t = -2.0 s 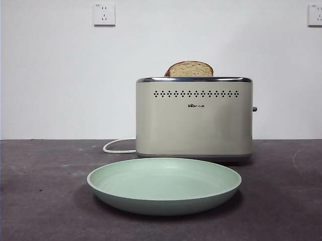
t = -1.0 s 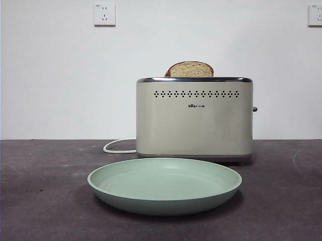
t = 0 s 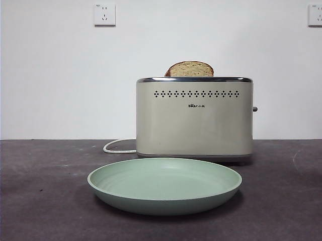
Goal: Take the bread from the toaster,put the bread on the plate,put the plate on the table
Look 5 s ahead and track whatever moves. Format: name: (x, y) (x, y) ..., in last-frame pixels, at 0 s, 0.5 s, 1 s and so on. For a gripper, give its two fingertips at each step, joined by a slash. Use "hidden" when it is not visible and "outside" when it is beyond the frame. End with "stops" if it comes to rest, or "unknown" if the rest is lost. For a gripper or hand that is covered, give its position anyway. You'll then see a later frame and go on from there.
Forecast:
slice of bread: (189, 91) (189, 91) (189, 91) (189, 91) (189, 91) (189, 91) (189, 91) (189, 88) (188, 78) (188, 37) (180, 0)
left gripper: outside outside outside (126, 7)/(149, 0) (160, 39)/(183, 28) (168, 67)/(191, 63) (170, 72)/(191, 69) (179, 70)/(185, 70) (180, 69)/(182, 69) outside outside

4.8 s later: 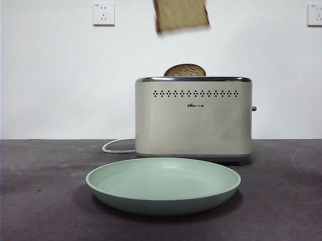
slice of bread: (180, 0) hidden hidden (34, 0) (36, 17) (52, 5) (116, 37) (137, 68) (138, 70) (140, 73) (185, 131)
pale green plate: (165, 186) (165, 186) (165, 186) (165, 186) (163, 186) (165, 185) (140, 101) (137, 87) (136, 84) (137, 83) (184, 138)
left gripper: outside outside outside outside outside outside (112, 7)/(119, 1) (102, 57)/(123, 41) outside outside outside
right gripper: outside (256, 73)/(300, 112) (232, 109)/(279, 141) (211, 155)/(252, 177) (218, 177)/(232, 184) (222, 174)/(227, 176) (206, 101)/(210, 104) (206, 86)/(210, 89) (208, 85)/(212, 88) (210, 86)/(213, 89) (243, 131)/(247, 134)

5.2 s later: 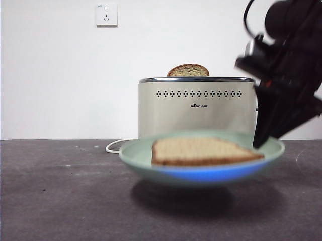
slice of bread: (202, 152) (201, 186) stops
pale green plate: (202, 158) (200, 189) stops
right gripper: (256, 148)/(260, 150) (253, 181)/(258, 184) (239, 172)/(273, 185) outside outside outside outside outside outside outside outside

